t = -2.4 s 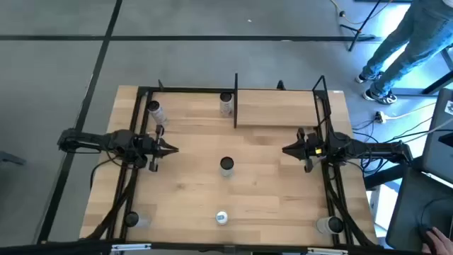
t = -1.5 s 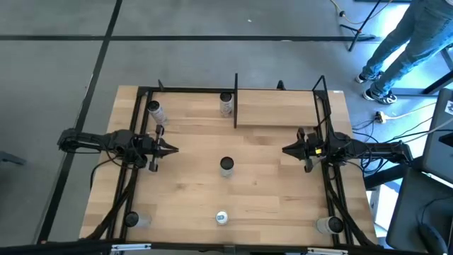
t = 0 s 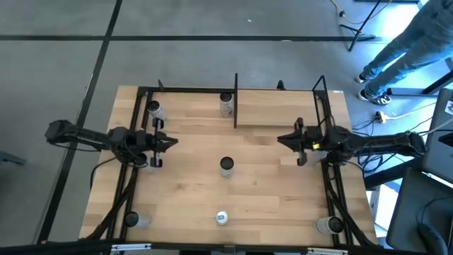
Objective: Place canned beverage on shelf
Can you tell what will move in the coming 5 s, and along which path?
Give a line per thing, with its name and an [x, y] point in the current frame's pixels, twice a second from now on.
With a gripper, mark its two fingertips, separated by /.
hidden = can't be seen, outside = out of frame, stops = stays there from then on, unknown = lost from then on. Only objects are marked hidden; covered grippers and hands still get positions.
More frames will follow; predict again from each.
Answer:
white can with black lid: [226, 167] [226, 167] [226, 167] [226, 167] [226, 167] [226, 167] [237, 157] [254, 137] [263, 113] [256, 104] [248, 96]
robot's left gripper: [179, 141]/[179, 142] [181, 142]/[181, 142] [180, 141]/[180, 141] [180, 140]/[180, 141] [180, 140]/[180, 141] [179, 140]/[179, 141] [184, 140]/[184, 140] [200, 144]/[200, 145] stops
robot's right gripper: [276, 141]/[276, 139] [253, 141]/[252, 139] [237, 161]/[234, 145] [229, 163]/[227, 144] [228, 172]/[225, 155] [225, 173]/[223, 156] [230, 167]/[228, 156] [257, 138]/[258, 127] [259, 104]/[263, 95] [249, 95]/[253, 87] [245, 93]/[249, 85]

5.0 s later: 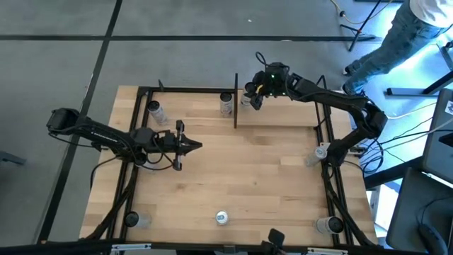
white can with black lid: [329, 225] [329, 225] [329, 225] [329, 225] [329, 225] [329, 225] [329, 225] [329, 225] [329, 225] [308, 216] [286, 206]
robot's right gripper: [245, 93]/[249, 85] [243, 96]/[247, 88] [244, 97]/[251, 84] [262, 122]/[265, 106] [276, 155]/[277, 137] [291, 181]/[293, 163] [309, 206]/[314, 190] [322, 225]/[333, 213] [328, 231]/[340, 218] [324, 230]/[332, 221] [294, 210]/[298, 201]

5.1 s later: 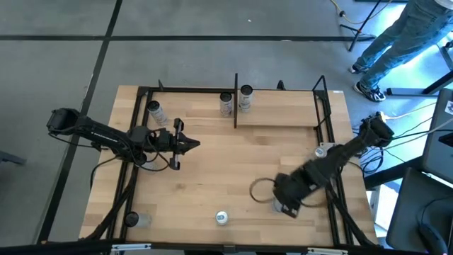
white can with black lid: [282, 204] [257, 173] hidden hidden [258, 159] stops
robot's left gripper: [200, 143]/[200, 143] [200, 143]/[200, 143] [200, 143]/[200, 143] [200, 143]/[200, 143] [207, 147]/[207, 147] [245, 168]/[245, 168] [256, 169]/[256, 170] [255, 163]/[255, 164] [249, 154]/[249, 154] [239, 162]/[239, 163] [239, 163]/[239, 164]
robot's right gripper: [288, 203]/[292, 194] [265, 167]/[269, 158] [263, 161]/[267, 152] [264, 165]/[270, 149] [276, 159]/[279, 143] [274, 148]/[280, 133] [265, 149]/[272, 134] [265, 154]/[270, 139] [266, 164]/[269, 148] [265, 164]/[267, 148] [256, 164]/[259, 149]

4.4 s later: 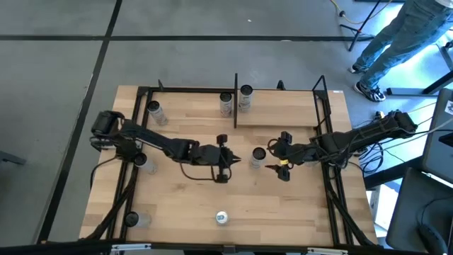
white can with black lid: [258, 158] [258, 158] [255, 157] [252, 143] [249, 121] [248, 117] [247, 112] stops
robot's left gripper: [240, 160]/[240, 160] [239, 163]/[239, 164] [238, 165]/[238, 166] [221, 161]/[221, 162] [215, 158]/[215, 159] [215, 158]/[215, 159] [215, 160]/[215, 160] [215, 160]/[215, 160] [220, 166]/[219, 167] [220, 169]/[219, 174] [215, 190]/[211, 200]
robot's right gripper: [265, 166]/[267, 150] [258, 164]/[260, 149] [252, 161]/[254, 151] [246, 143]/[249, 133] [245, 114]/[248, 105] [241, 110]/[244, 101] [241, 111]/[245, 100] [243, 110]/[248, 96] [254, 168]/[251, 151] [253, 197]/[248, 180] [245, 205]/[240, 187]

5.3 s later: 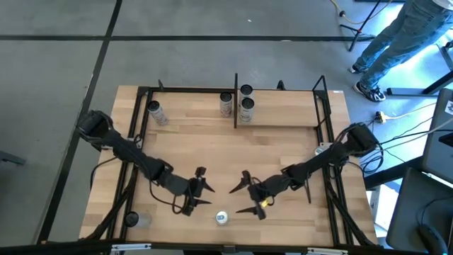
slim blue and silver can: [222, 218] [222, 218] [222, 218] [222, 217] [230, 206] [251, 172] [266, 136] [264, 116] [261, 100] stops
robot's left gripper: [215, 193]/[212, 203] [214, 195]/[211, 204] [214, 195]/[212, 204] [214, 194]/[212, 204] [214, 195]/[212, 204] [214, 194]/[212, 204] [215, 198]/[213, 208] [225, 182]/[225, 191] [229, 178]/[228, 187] stops
robot's right gripper: [235, 211]/[230, 194] [230, 221]/[222, 203] [223, 225]/[216, 207] [220, 226]/[214, 211] [228, 212]/[224, 202] [249, 176]/[248, 166] [267, 130]/[269, 120] [264, 102]/[266, 94] [258, 99]/[258, 92] [255, 99]/[255, 92] [258, 98]/[260, 83]

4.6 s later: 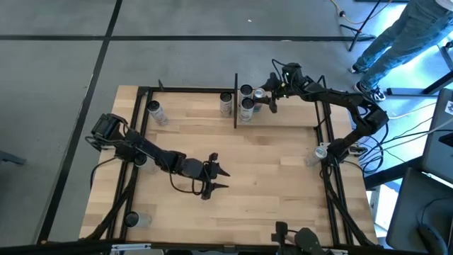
white can with silver top: [316, 157] [316, 157] [316, 157] [316, 157] [316, 157] hidden hidden hidden [280, 172] hidden hidden
robot's right gripper: [255, 99]/[255, 92] [261, 97]/[264, 82] [274, 116]/[282, 102] [297, 135]/[307, 124] [302, 141]/[314, 131] [310, 149]/[322, 138] [307, 157]/[319, 147] [314, 157]/[320, 151] [291, 167]/[294, 160] [272, 193]/[270, 183] [269, 201]/[265, 191]

